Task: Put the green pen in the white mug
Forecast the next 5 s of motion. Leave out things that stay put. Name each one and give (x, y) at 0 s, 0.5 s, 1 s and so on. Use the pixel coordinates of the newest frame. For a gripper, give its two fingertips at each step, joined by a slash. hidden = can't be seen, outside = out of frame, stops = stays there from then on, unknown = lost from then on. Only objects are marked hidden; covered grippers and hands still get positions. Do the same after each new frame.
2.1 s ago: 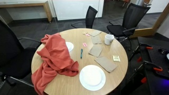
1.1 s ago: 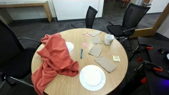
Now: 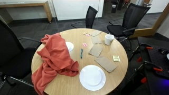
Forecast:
gripper: (118, 10)/(113, 13) (107, 20)/(98, 22) (106, 20)/(97, 22) (101, 25)/(91, 26) (95, 33)/(84, 33) (91, 39)/(80, 39) (89, 44)/(79, 44) (87, 47)/(78, 47) (86, 48)/(77, 48) (88, 50)/(79, 50) (89, 51)/(81, 51)

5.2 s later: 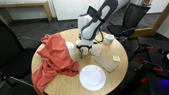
green pen: (82, 54) (82, 54) (79, 51) (77, 44) (82, 37) (91, 31) (101, 28) (106, 25) (110, 21) (114, 18) (114, 18)
gripper: (88, 51)/(81, 51) (84, 50)/(81, 50) (80, 49)/(79, 49) (78, 42)/(76, 42) (83, 34)/(81, 34) (92, 29)/(90, 29) (102, 25)/(100, 25) (110, 20)/(108, 20) (111, 18)/(109, 18) (119, 11)/(117, 11) (125, 9)/(123, 9)

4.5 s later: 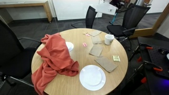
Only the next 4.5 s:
green pen: (115, 18) (114, 18) (114, 19) (114, 21) (115, 25) (114, 27) (112, 30) (111, 33) (111, 36) (111, 38)
gripper: (119, 11)/(117, 10) (125, 9)/(123, 9) (120, 12)/(118, 11) (116, 17)/(115, 17) (117, 21)/(116, 21) (116, 25)/(115, 24) (114, 27)/(113, 27) (113, 29)/(112, 29) (112, 29)/(107, 29) (110, 29)/(103, 27)

